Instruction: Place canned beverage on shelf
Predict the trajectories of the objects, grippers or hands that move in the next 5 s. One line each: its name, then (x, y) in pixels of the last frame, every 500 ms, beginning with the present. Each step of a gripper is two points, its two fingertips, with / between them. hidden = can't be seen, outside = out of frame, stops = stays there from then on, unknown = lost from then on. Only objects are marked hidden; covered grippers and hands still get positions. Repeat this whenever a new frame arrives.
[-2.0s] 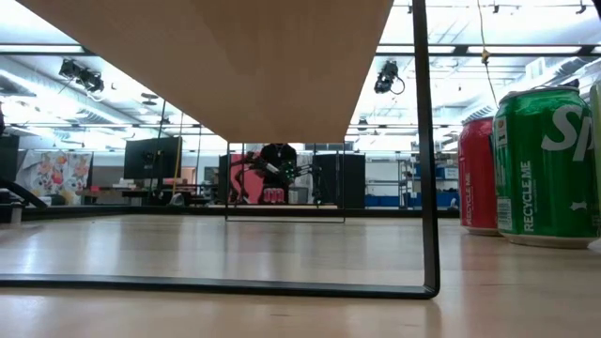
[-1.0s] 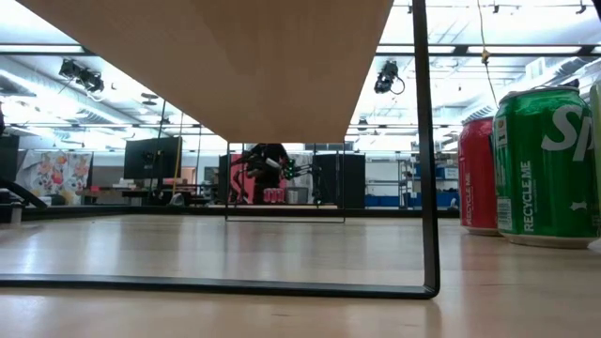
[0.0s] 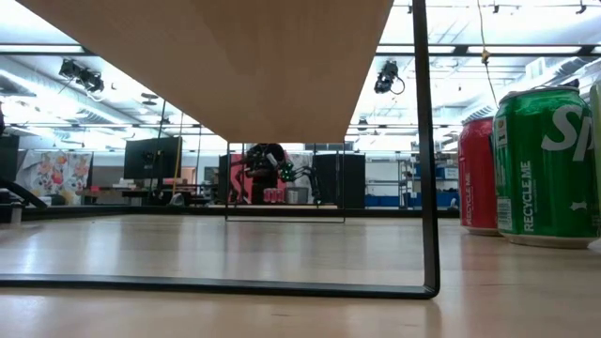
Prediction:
left gripper: outside outside outside outside outside (222, 105)/(216, 111) (222, 104)/(216, 110) (219, 98)/(213, 104) (217, 91)/(209, 98) (218, 92)/(210, 100) (213, 83)/(206, 91)

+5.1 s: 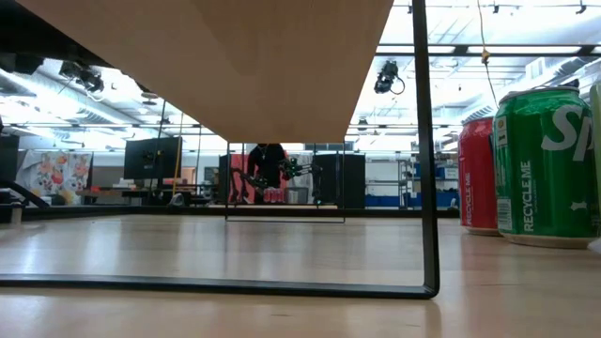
red soda can: (492, 176) (492, 176) (492, 176) (491, 176) (465, 147) (405, 72) (370, 27) hidden hidden hidden hidden
left gripper: (212, 82)/(205, 89) (193, 65)/(186, 74) (194, 66)/(186, 75) (194, 68)/(187, 77) (195, 70)/(187, 79) (196, 74)/(189, 83) (197, 77)/(189, 86) (196, 80)/(188, 89) stops
right gripper: outside (391, 61)/(382, 76) (452, 113)/(443, 110) (483, 142)/(466, 137) (464, 121)/(446, 119) (411, 47)/(386, 51) (379, 2)/(350, 9) outside outside outside outside

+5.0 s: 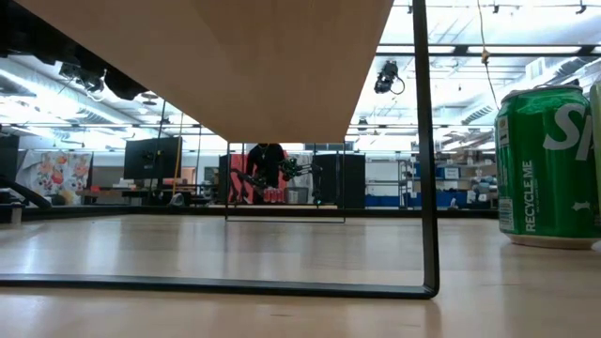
left gripper: (194, 82)/(187, 90) (191, 85)/(184, 92) (190, 85)/(183, 93) (190, 85)/(183, 93) (190, 85)/(183, 93) (190, 86)/(183, 93) (183, 93)/(177, 97) (167, 102)/(162, 100) stops
right gripper: outside (327, 54)/(316, 66) (328, 76)/(317, 86) (329, 85)/(318, 94) (330, 64)/(319, 75) (331, 52)/(319, 64) outside outside outside outside outside

